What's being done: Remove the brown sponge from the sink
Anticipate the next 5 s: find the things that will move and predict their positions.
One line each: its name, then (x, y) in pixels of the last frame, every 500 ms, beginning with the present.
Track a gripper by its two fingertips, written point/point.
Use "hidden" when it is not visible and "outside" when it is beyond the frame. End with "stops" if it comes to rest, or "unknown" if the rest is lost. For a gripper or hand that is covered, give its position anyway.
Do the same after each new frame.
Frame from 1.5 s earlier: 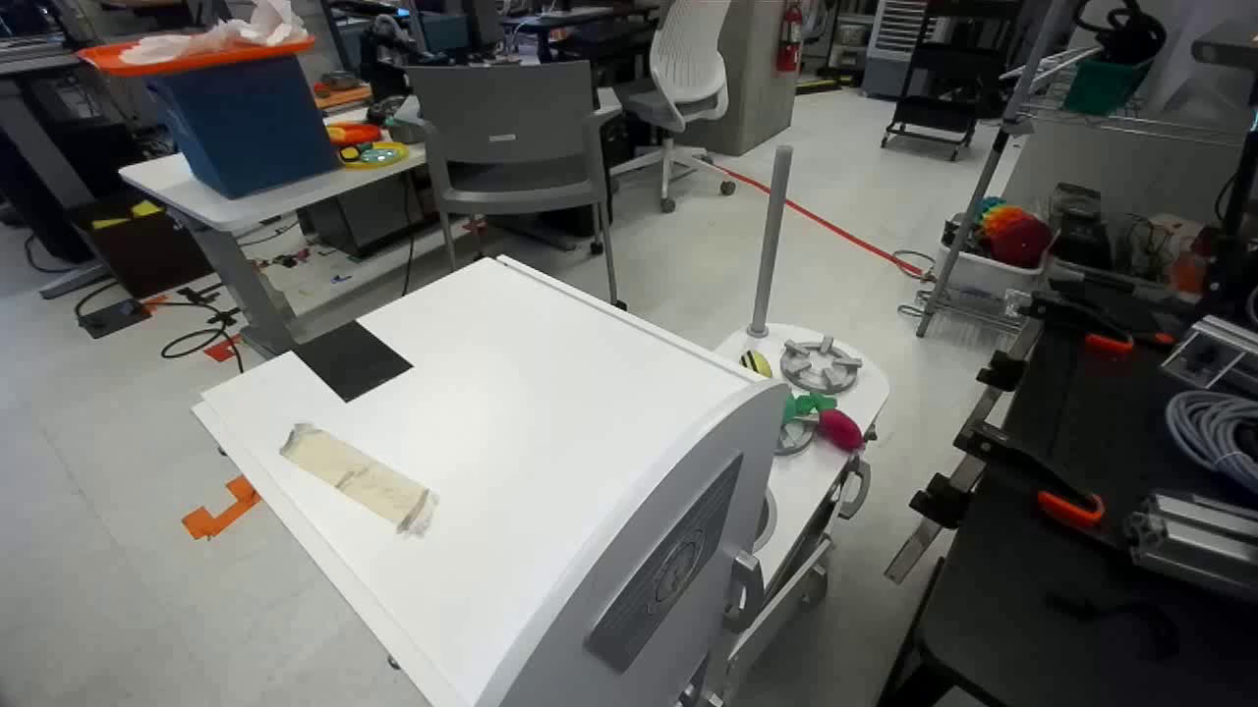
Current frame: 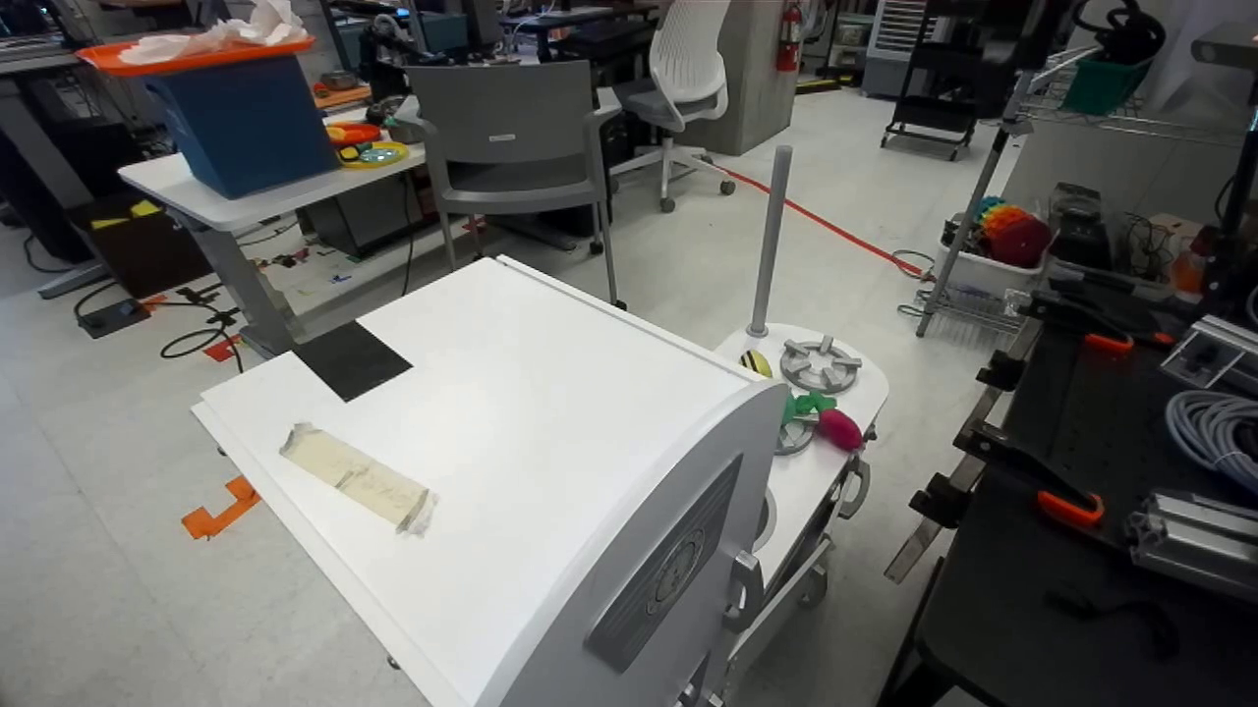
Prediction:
brown sponge: hidden hidden hidden hidden hidden hidden hidden hidden (765, 493) (786, 473) (801, 460)
gripper: (1028, 66)/(992, 94) (874, 254)/(829, 283) (783, 349)/(741, 381) (766, 421)/(735, 461) (757, 456)/(733, 501) (736, 472)/(716, 520) (723, 484)/(709, 522) (719, 496)/(714, 511) (743, 493)/(739, 506) (790, 453)/(784, 465) (807, 446)/(800, 457)

